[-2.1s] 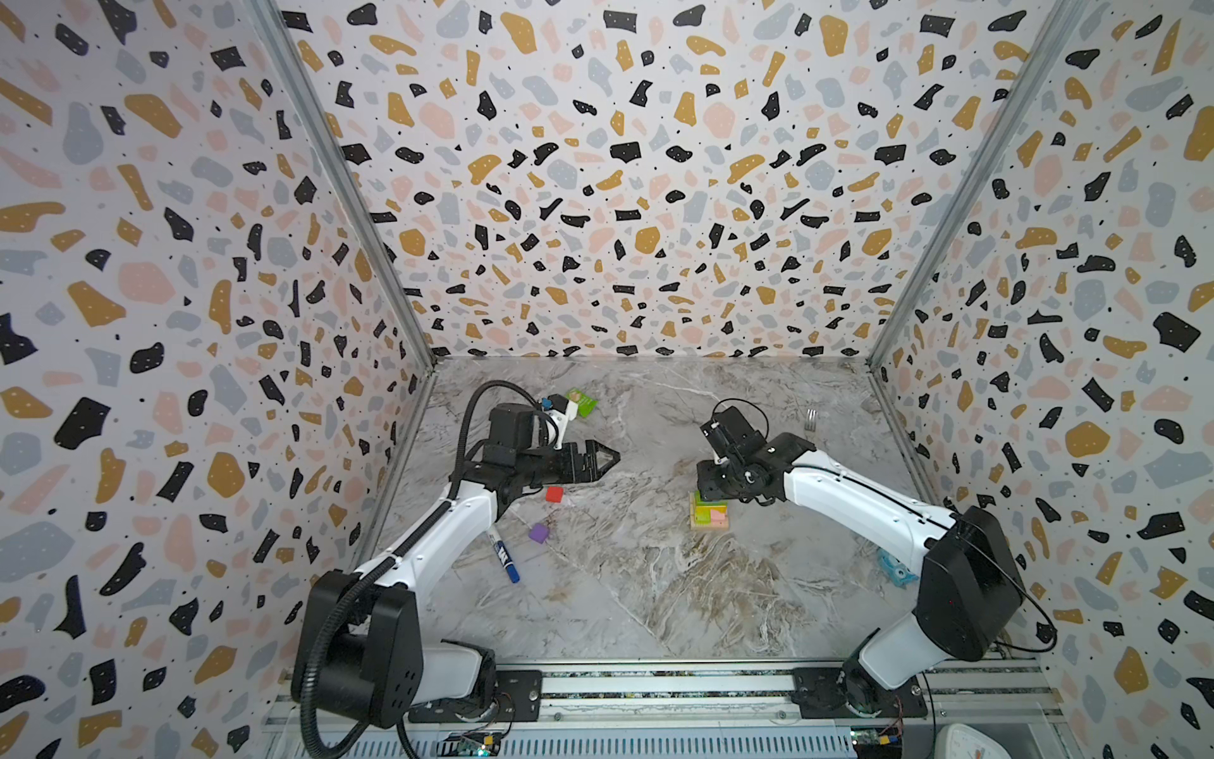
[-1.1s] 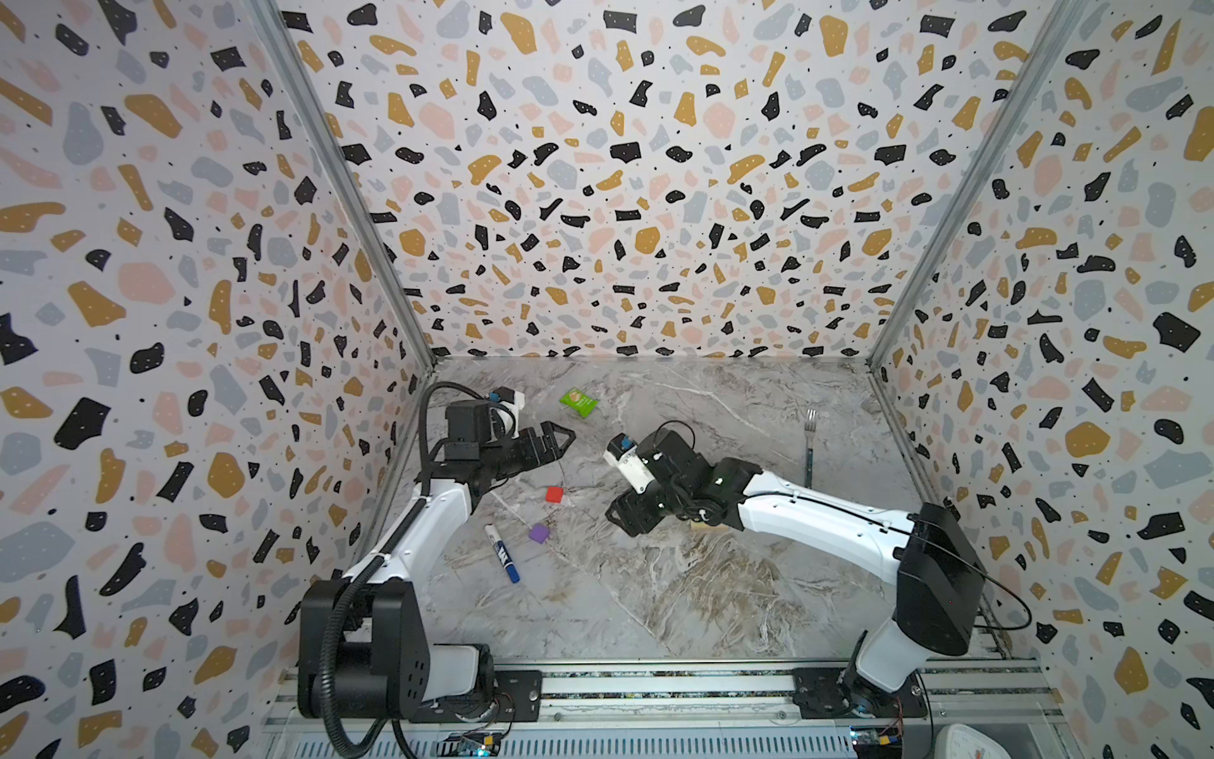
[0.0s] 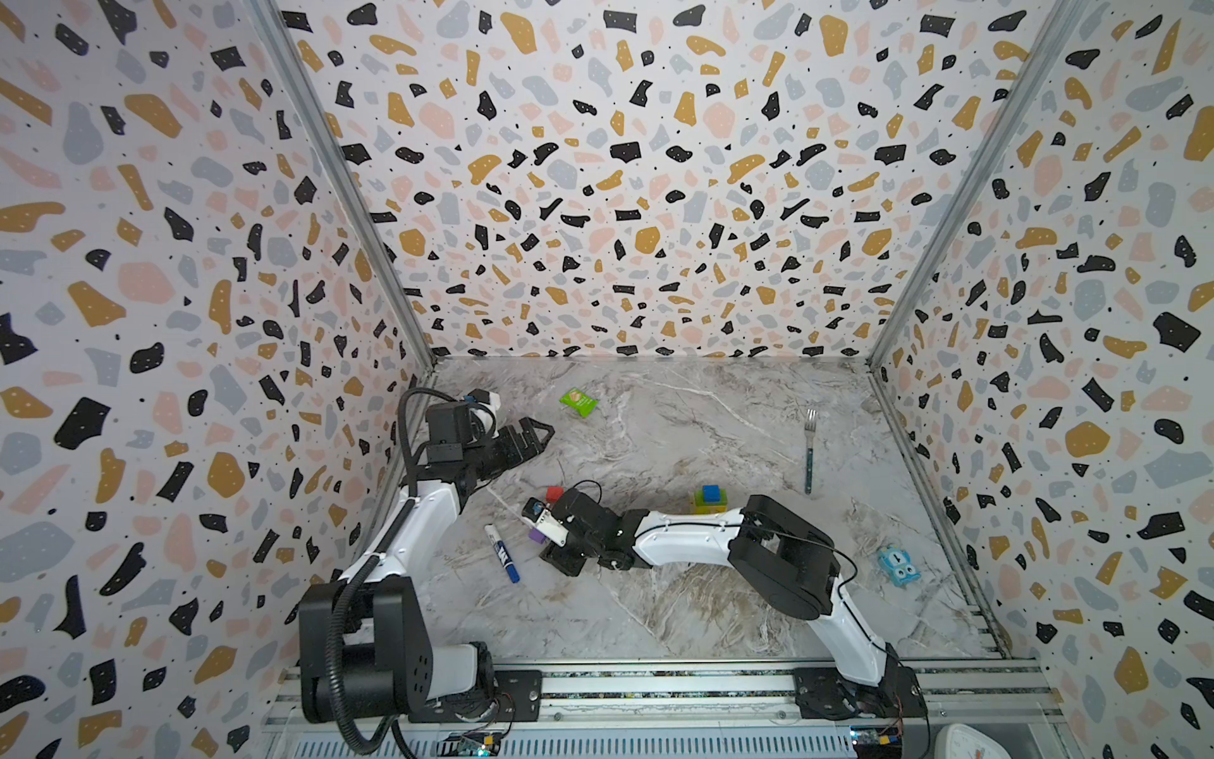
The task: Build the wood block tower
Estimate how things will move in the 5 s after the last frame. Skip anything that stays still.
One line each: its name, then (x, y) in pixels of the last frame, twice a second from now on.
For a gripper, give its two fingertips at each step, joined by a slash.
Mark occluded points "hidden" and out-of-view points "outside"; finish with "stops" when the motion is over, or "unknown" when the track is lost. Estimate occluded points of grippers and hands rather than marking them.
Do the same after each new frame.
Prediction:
robot's right gripper: (540, 559)/(553, 536) (532, 557)/(544, 536) (527, 550)/(543, 527) (525, 542)/(539, 523) (541, 538)/(551, 527) (597, 552)/(607, 541) (631, 572)/(641, 561) (638, 587)/(658, 566) (633, 580)/(652, 560) stops

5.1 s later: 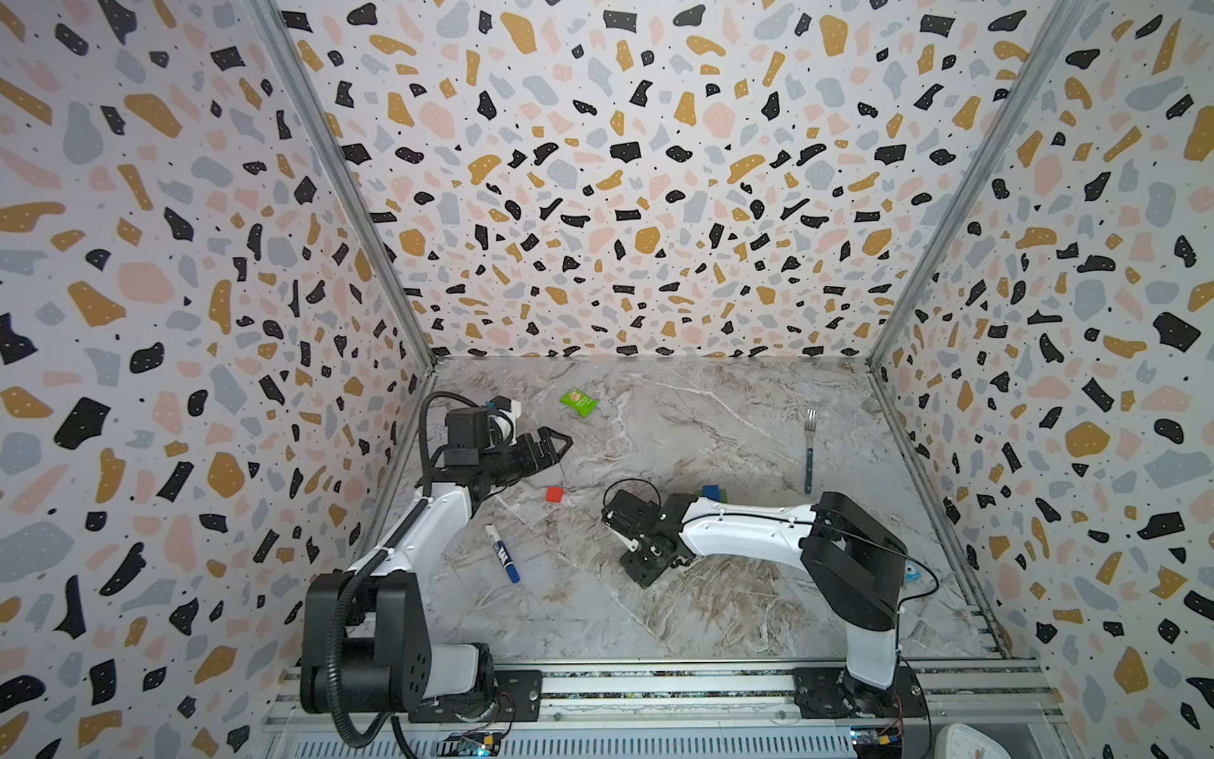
robot's right gripper: (636, 574)/(649, 561) (642, 568)/(654, 558) (650, 520)/(664, 514) (682, 489)/(697, 486) (702, 491)/(717, 489) stops

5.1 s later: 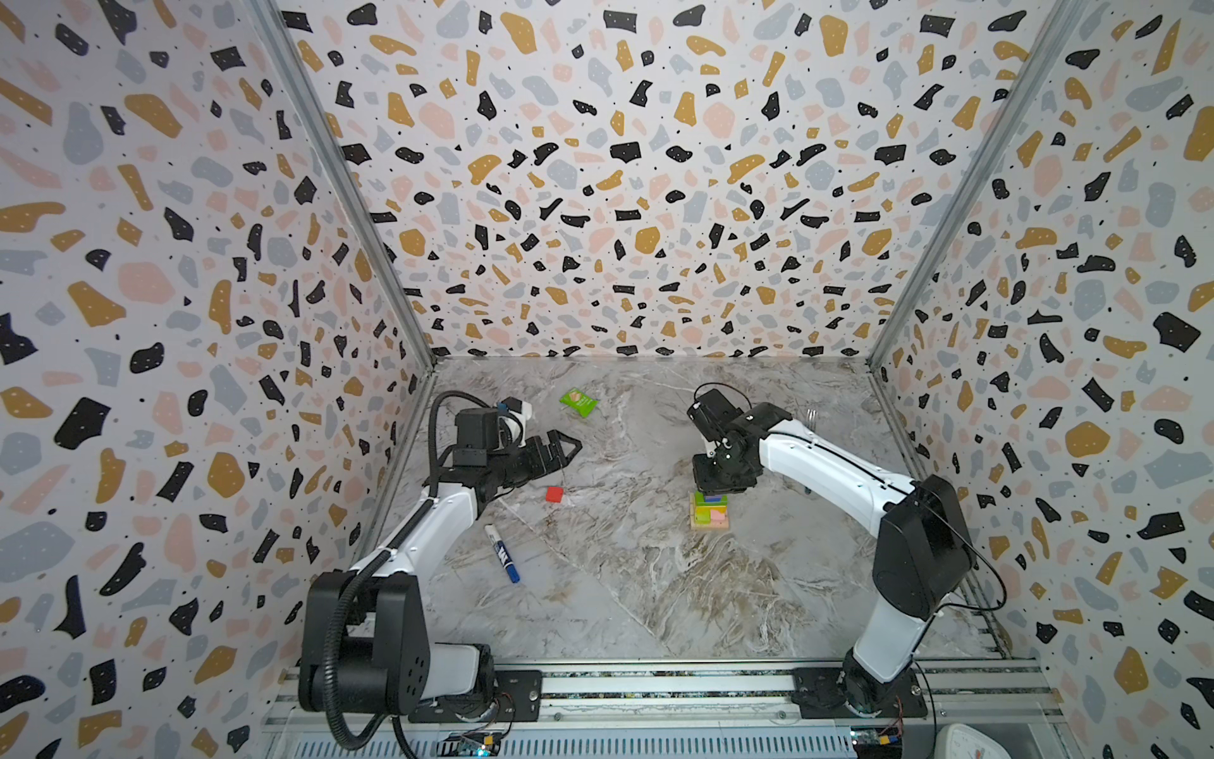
robot's left gripper: (546, 456)/(578, 444) (546, 456)/(579, 444) (546, 456)/(579, 444) (546, 456)/(579, 444) (546, 456)/(579, 444) (546, 456)/(579, 444) (546, 456)/(579, 444) (546, 456)/(579, 444) (546, 456)/(579, 444) (543, 461)/(577, 449) (521, 479)/(560, 468)
robot's right gripper: (704, 490)/(718, 489) (704, 490)/(718, 489) (704, 491)/(718, 490) (704, 491)/(719, 490) (704, 490)/(719, 489) (704, 490)/(719, 489) (705, 490)/(719, 489) (705, 490)/(719, 489) (701, 491)/(723, 489) (695, 485)/(727, 483) (701, 452)/(736, 448)

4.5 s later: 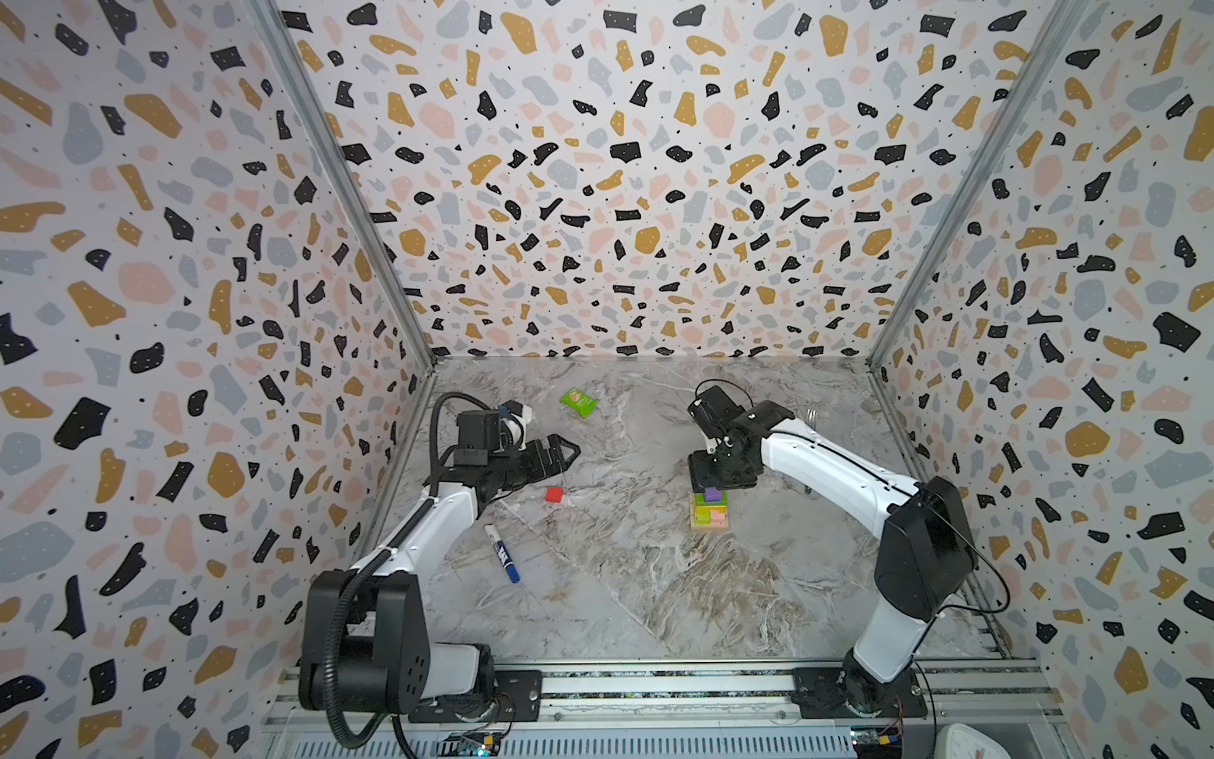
red block: (554, 493) (554, 493) (554, 493) (554, 493) hidden hidden hidden hidden (616, 518) stops
robot's left gripper: (543, 461)/(577, 449) (521, 479)/(560, 468) (535, 476)/(570, 475) (536, 485)/(561, 485) (544, 491)/(560, 491) (562, 495)/(573, 495) (606, 512)/(617, 514) (605, 515)/(631, 519) (589, 489)/(623, 492) (546, 470)/(581, 467) (538, 465)/(573, 461)
robot's right gripper: (695, 485)/(727, 483) (701, 452)/(736, 448) (706, 444)/(745, 436) (708, 450)/(746, 444) (710, 448)/(748, 443) (712, 450)/(749, 445) (716, 450)/(753, 445) (719, 455)/(756, 451) (688, 464)/(729, 458) (644, 496)/(681, 486) (630, 516)/(660, 510)

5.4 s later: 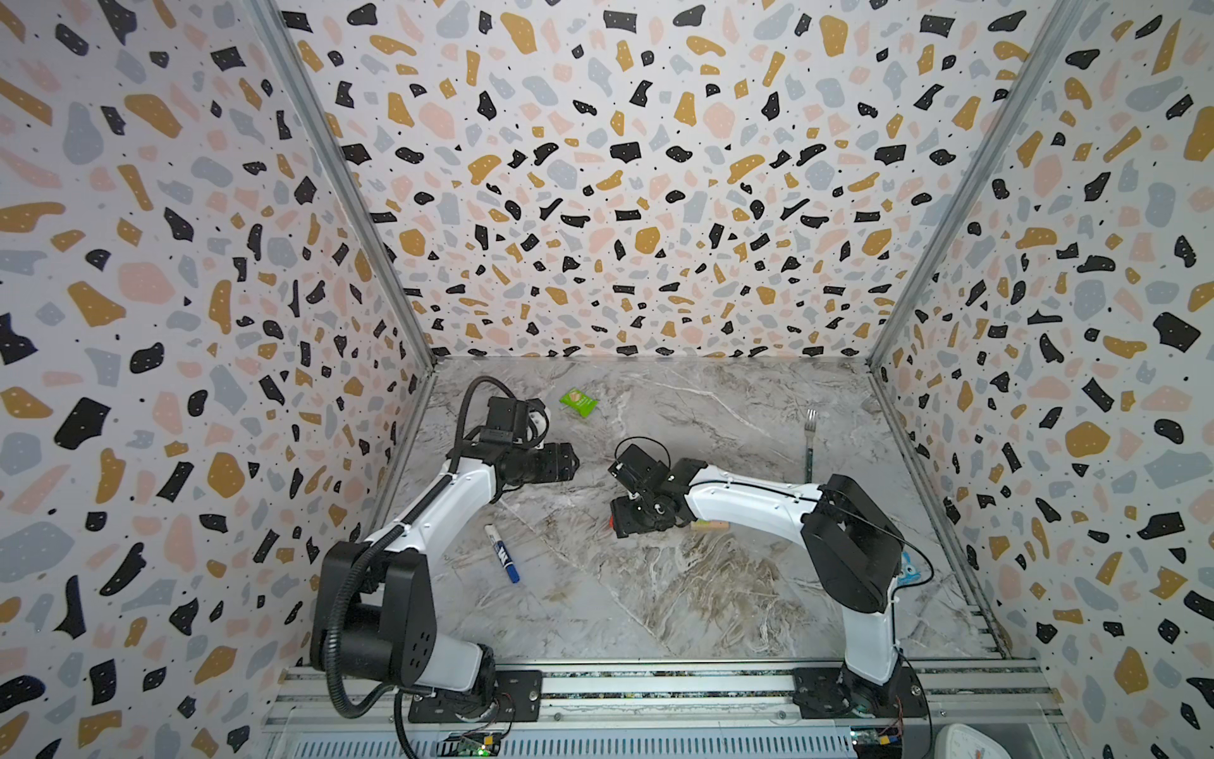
robot's right gripper: (614, 526)/(643, 521) (605, 529)/(629, 525) (601, 522)/(621, 518) (610, 520)/(624, 516) (632, 500)/(645, 496) (664, 453)/(679, 450) (692, 471)/(707, 468) (702, 482)/(716, 480) stops

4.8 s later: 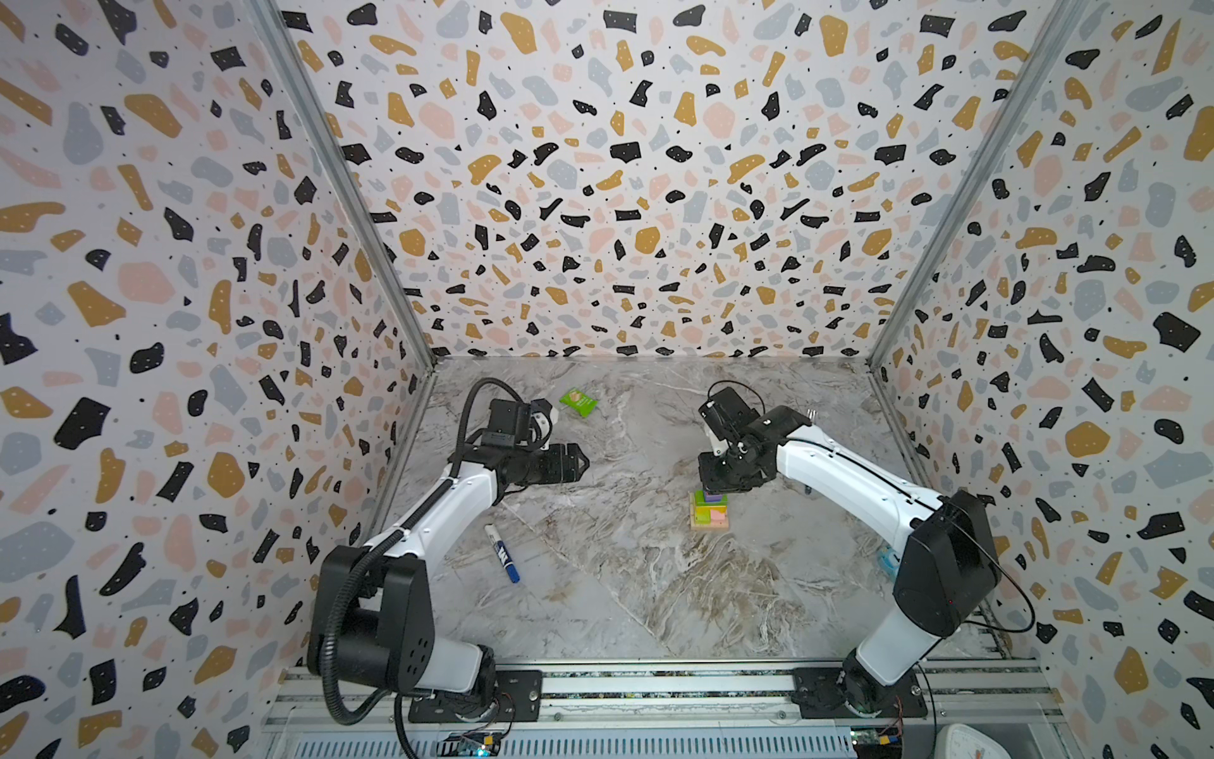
robot's left gripper: (553, 463)/(587, 461) (553, 463)/(587, 461) (553, 463)/(587, 461) (552, 463)/(587, 461) (552, 463)/(587, 461) (552, 463)/(587, 461) (552, 463)/(587, 461) (551, 463)/(586, 460) (532, 444)/(573, 442) (499, 441)/(546, 442) (463, 468)/(513, 462)
robot's right gripper: (705, 486)/(720, 485) (706, 488)/(721, 487) (705, 489)/(720, 488) (705, 489)/(720, 488) (705, 489)/(720, 488) (703, 489)/(725, 488) (700, 488)/(729, 485) (699, 463)/(746, 458) (765, 437)/(815, 437) (792, 460)/(843, 464) (801, 471)/(853, 477)

